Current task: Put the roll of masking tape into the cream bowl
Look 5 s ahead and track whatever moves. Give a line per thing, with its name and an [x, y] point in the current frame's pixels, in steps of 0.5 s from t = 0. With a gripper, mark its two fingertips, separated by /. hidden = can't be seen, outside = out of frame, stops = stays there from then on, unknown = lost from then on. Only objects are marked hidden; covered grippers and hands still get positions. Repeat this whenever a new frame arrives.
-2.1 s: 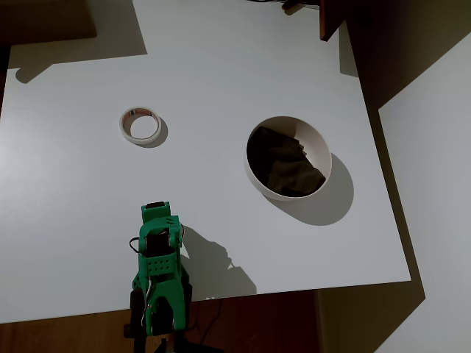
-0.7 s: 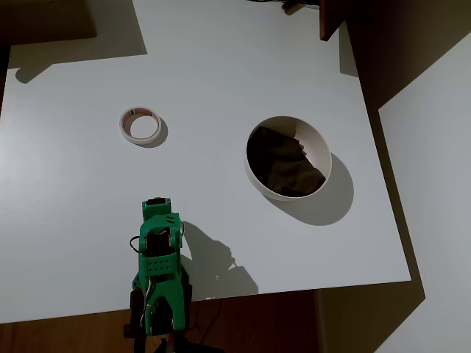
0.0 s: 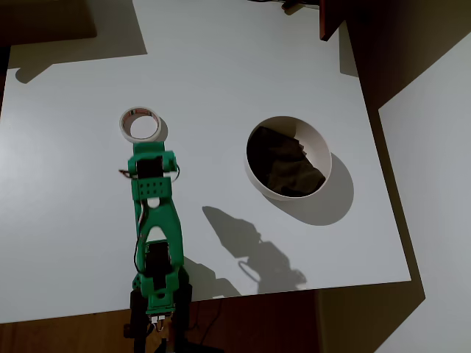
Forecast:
gripper: [153, 161]/[153, 160] [166, 146]/[166, 146] [153, 135]/[153, 135] [149, 137]/[147, 117] [149, 141]/[147, 123] [157, 143]/[156, 126] [156, 146]/[155, 129] [158, 146]/[158, 129] [154, 145]/[153, 128] [142, 148]/[141, 132] [145, 149]/[144, 136]

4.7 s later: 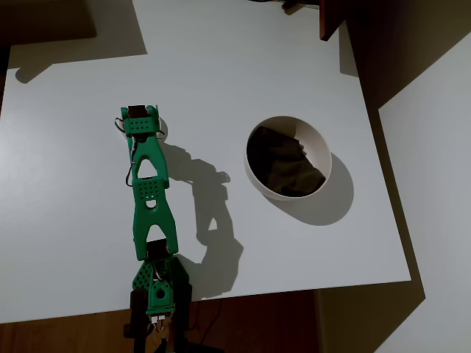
roll of masking tape: [141, 125] [142, 128] [141, 129] [129, 98] [172, 87] [247, 102] [310, 133] [314, 144] [299, 151] [292, 158] [289, 160]
gripper: [145, 150]/[144, 135] [145, 148]/[145, 145] [144, 148]/[144, 146] [134, 123]/[133, 120] [170, 108]/[170, 104] [236, 121]/[237, 118] [305, 152]/[307, 149] [302, 159]/[304, 157] [288, 165]/[290, 163] [289, 166]/[300, 155] [289, 166]/[303, 153]

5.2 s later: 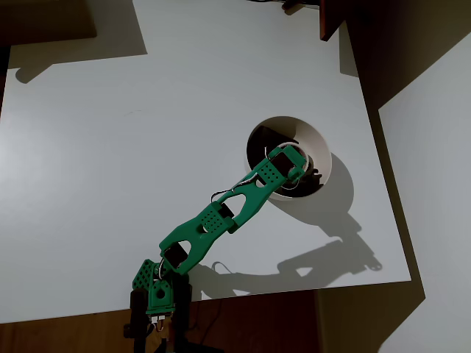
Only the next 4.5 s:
gripper: [289, 166]/[293, 162] [287, 161]/[287, 161] [278, 128]/[278, 128] [227, 114]/[227, 114] [162, 118]/[162, 118] [150, 151]/[150, 151] [156, 172]/[156, 172] [155, 191]/[155, 191] [157, 200]/[157, 200] [160, 201]/[160, 201]

